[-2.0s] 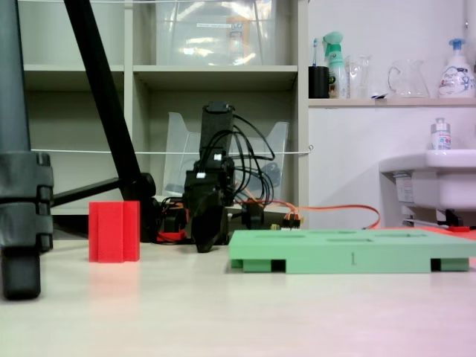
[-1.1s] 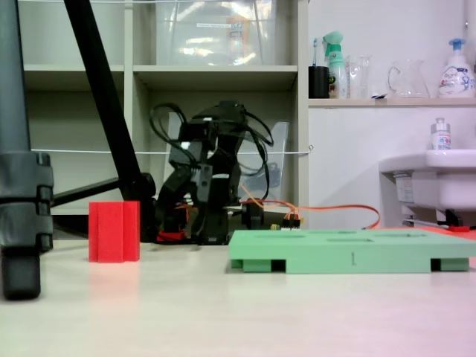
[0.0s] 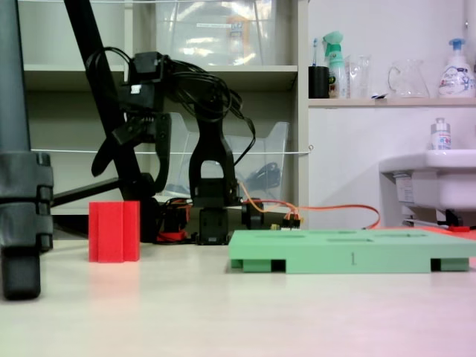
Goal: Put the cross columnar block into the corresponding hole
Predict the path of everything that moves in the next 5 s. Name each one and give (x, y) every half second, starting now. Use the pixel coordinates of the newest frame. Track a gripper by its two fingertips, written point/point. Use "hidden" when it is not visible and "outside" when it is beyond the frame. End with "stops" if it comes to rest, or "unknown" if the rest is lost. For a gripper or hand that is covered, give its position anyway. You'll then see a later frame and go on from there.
red cross-shaped block: (114, 231) (115, 231) (136, 217) (170, 194) (215, 177) (311, 185) (388, 192) (391, 198) (394, 203) stops
gripper: (100, 185)/(151, 187) (92, 211)/(144, 212) (97, 237)/(146, 236) (122, 221)/(162, 220) (202, 159)/(243, 157) (338, 164)/(374, 147) (365, 193)/(402, 175) (370, 205)/(407, 187) (374, 213)/(412, 194) (373, 209)/(411, 190) (376, 207)/(414, 187)

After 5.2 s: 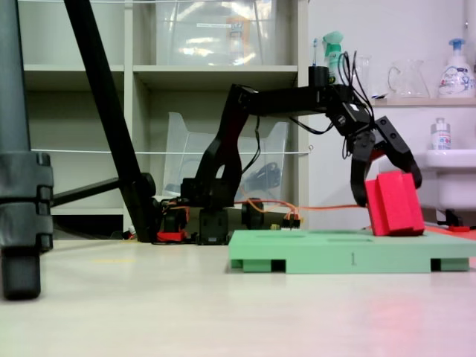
gripper: (378, 204)/(415, 184) (377, 213)/(414, 195) (377, 214)/(415, 194) (377, 205)/(414, 183) (378, 208)/(416, 188) (375, 212)/(413, 191) (375, 210)/(413, 189) (371, 206)/(410, 184) (371, 208)/(411, 185) (374, 217)/(415, 196) (373, 212)/(415, 196)

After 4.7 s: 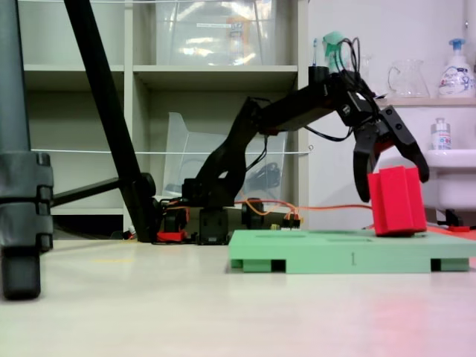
red cross-shaped block: (397, 202) (398, 206) (398, 208) (398, 207) (397, 205) (397, 215) (398, 228) stops
gripper: (376, 212)/(417, 193) (372, 212)/(414, 197) (372, 211)/(414, 197) (370, 215)/(412, 201) (366, 218)/(409, 203) (366, 225)/(409, 211) (370, 242)/(412, 233) (360, 239)/(409, 229) (339, 126)/(373, 123) (198, 73)/(232, 94) (180, 126)/(191, 159)

